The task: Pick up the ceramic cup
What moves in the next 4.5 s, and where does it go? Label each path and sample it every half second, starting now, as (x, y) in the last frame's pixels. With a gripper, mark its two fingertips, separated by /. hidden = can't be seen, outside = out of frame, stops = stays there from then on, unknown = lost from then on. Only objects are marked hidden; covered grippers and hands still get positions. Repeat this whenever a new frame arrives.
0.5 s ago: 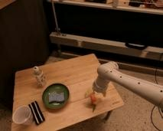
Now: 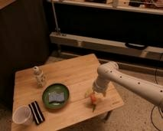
robot gripper: (86, 97)/(105, 96) (86, 97)/(105, 96) (86, 97)/(105, 96) (86, 97)/(105, 96) (72, 101)/(93, 97) (47, 110)/(71, 99) (22, 112)/(48, 97) (16, 112)/(44, 96) (17, 112)/(43, 98) (26, 113)/(36, 103)

